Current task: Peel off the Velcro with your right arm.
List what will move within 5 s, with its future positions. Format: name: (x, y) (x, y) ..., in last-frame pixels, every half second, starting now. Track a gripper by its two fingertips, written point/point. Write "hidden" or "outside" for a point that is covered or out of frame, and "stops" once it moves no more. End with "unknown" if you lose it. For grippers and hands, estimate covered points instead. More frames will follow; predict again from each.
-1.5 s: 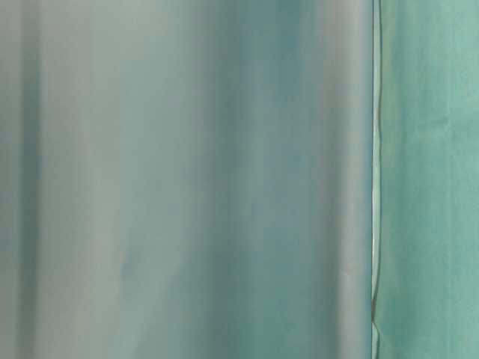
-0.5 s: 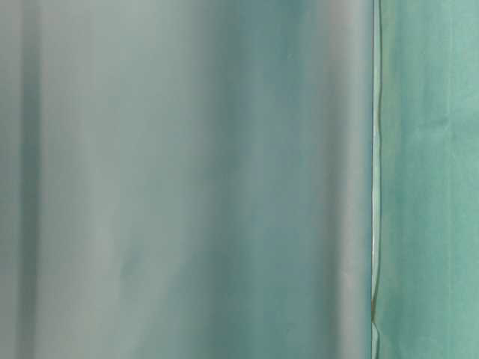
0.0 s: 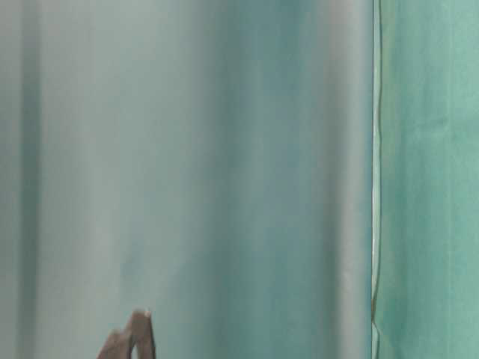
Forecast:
black Velcro strap bundle: hidden hidden hidden hidden hidden hidden hidden hidden hidden (391, 145) (333, 155)
left gripper: (147, 311)/(137, 311) (211, 279)/(200, 277) (274, 247)/(263, 242) (338, 215)/(327, 208) (439, 184)/(426, 181) (478, 169)/(471, 172) (478, 169)/(478, 172) (478, 170)/(478, 171) (460, 166)/(458, 165) (414, 155)/(409, 151) (345, 159)/(340, 154)

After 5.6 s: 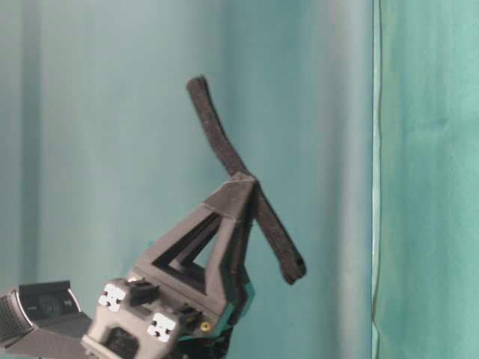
black Velcro strap bundle: (245, 179) (231, 182) (222, 183) (223, 184) (224, 185) (225, 185) (224, 185) (226, 188) (227, 191) stops
left gripper: (251, 177)/(257, 180) (234, 177)/(241, 181) (224, 177)/(232, 181) (224, 177)/(233, 181) (225, 178)/(233, 181) (226, 178)/(234, 182) (226, 178)/(234, 182) (228, 179)/(236, 183) stops
right gripper: outside outside (148, 54)/(205, 22) (161, 69)/(219, 37) (169, 81)/(228, 50) (177, 93)/(238, 63) (172, 93)/(223, 73) (170, 106)/(218, 89) (171, 115)/(206, 104) (173, 119)/(191, 116) (174, 121)/(182, 123)

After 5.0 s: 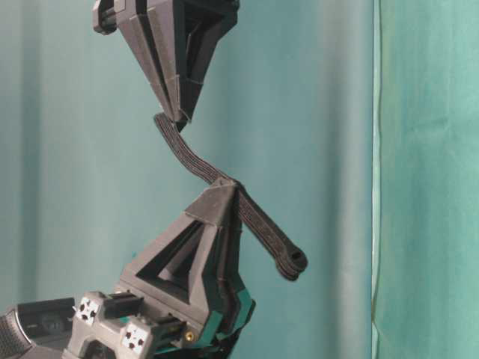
black Velcro strap bundle: (229, 192) (231, 193) (235, 195) (235, 192) (236, 188) (238, 187) (240, 187) (242, 187) (248, 190) (248, 189) (245, 184)
left gripper: (231, 181)/(239, 185) (232, 182)/(240, 185) (235, 183)/(243, 187) (235, 183)/(243, 187) (233, 183)/(241, 186) (235, 184)/(243, 188) (237, 185)/(245, 189) stops
right gripper: (174, 121)/(182, 123) (183, 122)/(191, 124) (207, 127)/(214, 128) (227, 138)/(234, 139) (242, 146)/(250, 146) (254, 163)/(262, 163) (267, 179)/(274, 179) (284, 189)/(291, 188) (307, 198)/(314, 198) (309, 193)/(316, 192) (304, 163)/(312, 162)

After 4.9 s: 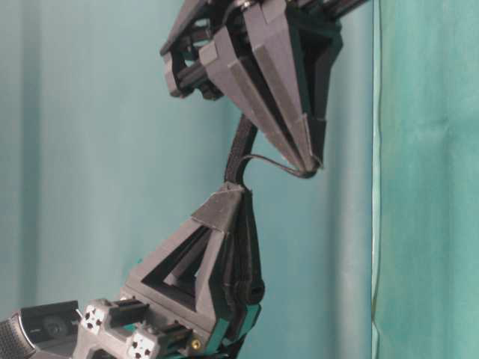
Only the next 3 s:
black Velcro strap bundle: (245, 185) (243, 182) (243, 183) (237, 183) (234, 184) stops
right gripper: (305, 173)/(312, 172) (304, 135)/(311, 133) (302, 117)/(316, 110) (297, 101)/(340, 75) (283, 71)/(323, 45) (257, 57)/(293, 35) (238, 47)/(269, 28)

